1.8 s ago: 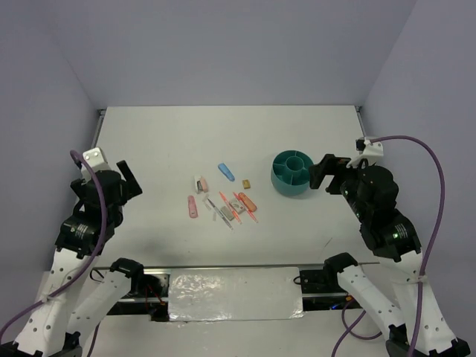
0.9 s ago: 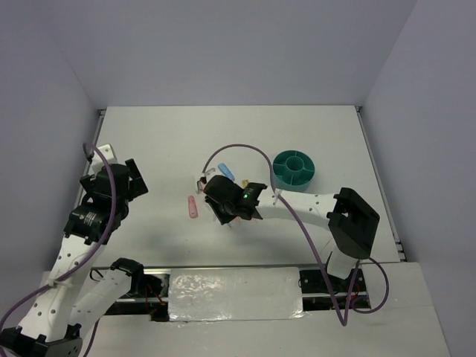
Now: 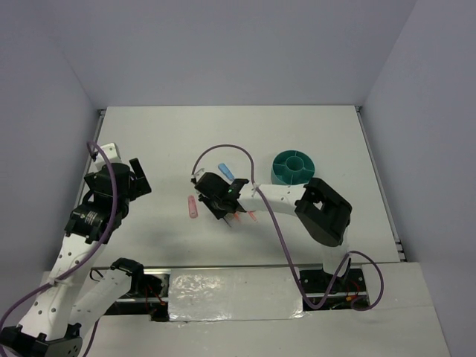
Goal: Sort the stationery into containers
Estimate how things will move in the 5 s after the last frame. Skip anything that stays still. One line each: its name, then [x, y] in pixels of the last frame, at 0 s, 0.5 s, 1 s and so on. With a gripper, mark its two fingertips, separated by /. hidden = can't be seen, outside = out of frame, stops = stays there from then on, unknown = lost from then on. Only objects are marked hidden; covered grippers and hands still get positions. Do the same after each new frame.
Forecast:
dark pen with clear barrel: [220, 213] [220, 213] [220, 213] [233, 197] [269, 192] [278, 199] [278, 201] [276, 202] [275, 203] [264, 209] [245, 212]
robot's left gripper: [112, 188]/[140, 178] [113, 188]/[141, 179] [113, 188]/[141, 178] [123, 187]/[150, 179] [188, 216]/[214, 215] [200, 221]/[224, 218] [203, 214]/[217, 213] [208, 217]/[219, 217] [212, 215]/[216, 215] [217, 214]/[217, 214] [220, 179]/[220, 179]
robot's right gripper: [216, 213]/[219, 211] [217, 213]/[220, 210] [218, 213]/[219, 212] [231, 205]/[231, 205] [269, 191]/[269, 191] [281, 196]/[281, 196] [278, 199]/[278, 199] [276, 201]/[276, 201] [275, 202]/[275, 202] [264, 207]/[264, 207] [236, 214]/[236, 214]

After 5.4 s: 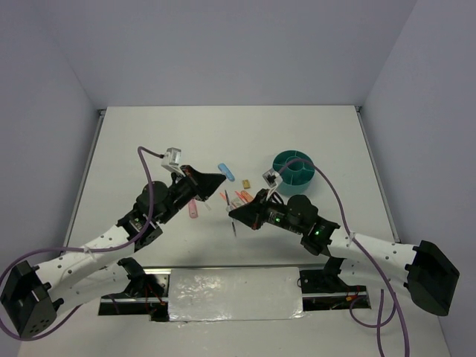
dark pen with clear barrel: [231, 213] [230, 210] [230, 208] [229, 204] [226, 199] [223, 195] [223, 196] [224, 199] [224, 199] [224, 197] [223, 192]
robot's left gripper: [223, 175]/[223, 175] [224, 177]/[224, 177] [224, 179]/[224, 179] [224, 181]/[224, 181] [219, 177]/[221, 177] [222, 182]/[224, 183] [225, 186]/[226, 187] [221, 178]/[231, 187] [222, 168]/[230, 174] [227, 175]/[228, 175] [223, 167]/[224, 168]
robot's right gripper: [230, 212]/[230, 212] [229, 209]/[229, 209] [229, 206]/[229, 206] [228, 203]/[228, 203] [225, 196]/[225, 196] [223, 194]/[223, 194] [213, 200]/[215, 196] [212, 202]/[212, 201] [212, 202]/[213, 201] [213, 199]/[214, 198] [213, 191]/[213, 190]

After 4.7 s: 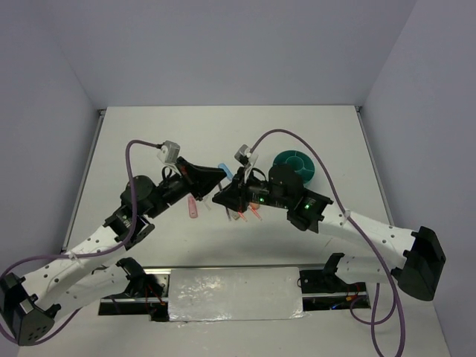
dark pen with clear barrel: [224, 197] [223, 189] [222, 180] [257, 161] [301, 145] [300, 148] [297, 154] [295, 157] stops
clear pen cap: hidden hidden hidden hidden [307, 130] [305, 134] [299, 143] [297, 147] stops
robot's left gripper: [225, 173]/[226, 174] [223, 167]/[224, 168] [224, 157]/[230, 161] [175, 134]/[203, 132] [185, 184]/[211, 192] [177, 184]/[203, 192] [161, 190]/[188, 196] [139, 191]/[168, 189] [142, 191]/[171, 189] stops
robot's right gripper: [213, 196]/[213, 195] [213, 192]/[214, 190] [207, 183]/[208, 181] [250, 167]/[252, 166] [300, 140]/[302, 140] [297, 147]/[299, 147] [283, 148]/[304, 147] [237, 200]/[239, 199] [220, 199]/[225, 195] [224, 204]/[228, 200] [226, 203]/[227, 202]

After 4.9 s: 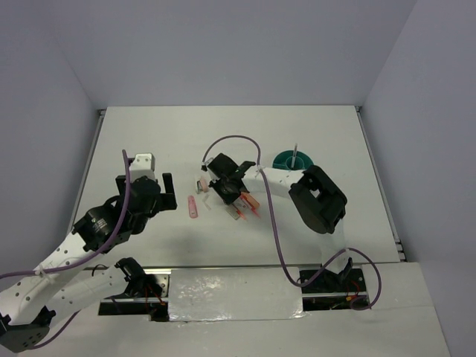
orange pen: [234, 207] [260, 185] [272, 182] [274, 192] [269, 197] [262, 202] [246, 211] [229, 220] [225, 215] [224, 212] [225, 209]
clear pen cap: [207, 206] [207, 206] [207, 206] [207, 206] [207, 206] hidden hidden [217, 176] [219, 178] stops
robot's left gripper: [143, 191]/[172, 190] [172, 199]/[198, 195] [195, 202]/[211, 196] [200, 204]/[211, 200] [202, 206]/[208, 204] [210, 209]/[212, 209] [210, 174]/[212, 175] [216, 175]/[217, 176] [220, 177]/[221, 178] stops
robot's right gripper: [226, 203]/[227, 202] [237, 169]/[238, 168] [271, 186]/[272, 186] [269, 185]/[270, 184] [268, 187]/[269, 186] [264, 189]/[265, 188] [239, 214]/[240, 213] [226, 211]/[226, 210] [221, 204]/[221, 203] [221, 202]/[222, 201] [222, 198]/[222, 197]

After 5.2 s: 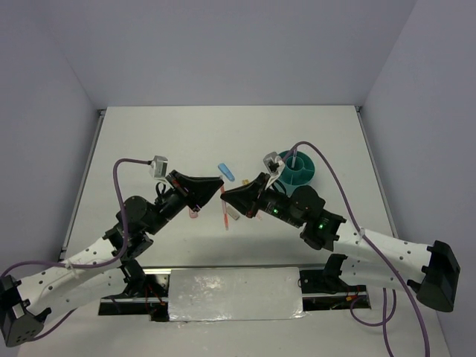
orange pen: [225, 206] [220, 196] [219, 195] [217, 195] [217, 193] [218, 192] [219, 192] [219, 191] [210, 183] [210, 177] [259, 165]
clear pen cap: [222, 180] [215, 175] [210, 175] [209, 176] [208, 173] [210, 173] [211, 173] hidden [199, 164] hidden [264, 151]
robot's left gripper: [221, 179]/[222, 180] [215, 174]/[218, 176] [219, 180]/[220, 181] [217, 180]/[218, 181] [216, 177]/[218, 178] [206, 166]/[218, 174] [205, 160]/[215, 165] [214, 164]/[215, 165] [204, 155]/[205, 155] [217, 155]/[220, 156] [139, 146]/[164, 139]
robot's right gripper: [221, 194]/[222, 193] [216, 186]/[217, 185] [214, 189]/[214, 188] [209, 197]/[214, 187] [206, 200]/[206, 199] [207, 199]/[208, 197] [207, 198]/[208, 197] [206, 195]/[206, 193] [199, 184]/[200, 183] [194, 185]/[195, 183] [248, 172]/[249, 171]

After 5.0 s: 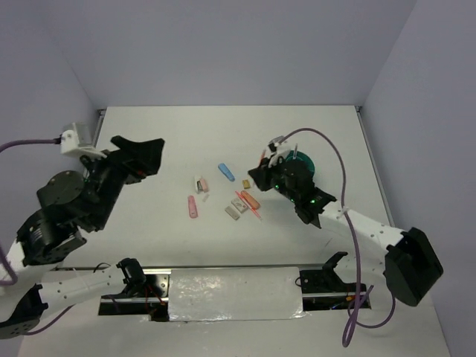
orange pen: [260, 165] [302, 147] [301, 148] hidden [294, 158] stops
orange pen: [248, 205] [248, 205] [248, 205] [248, 205] [248, 205] [248, 204] [247, 203] [245, 201] [247, 200] [254, 197] [260, 195]
clear pen cap: [264, 151] [308, 134] [307, 135] hidden [295, 149] stops
robot's left gripper: [139, 146]/[164, 139] [141, 184]/[170, 185] [143, 184]/[172, 185] [142, 184]/[171, 184] [135, 188]/[166, 184] [138, 187]/[169, 184] [140, 186]/[171, 184] [142, 186]/[172, 184] [161, 188]/[190, 188] [197, 193]/[218, 198] [203, 192]/[213, 195]
robot's right gripper: [248, 171]/[250, 171] [295, 148]/[297, 148] [296, 151]/[298, 151] [290, 146]/[311, 147] [244, 188]/[247, 186] [247, 207]/[249, 206] [246, 204]/[249, 202] [243, 202]/[247, 200] [243, 200]/[244, 200] [257, 178]/[258, 177] [266, 190]/[267, 190]

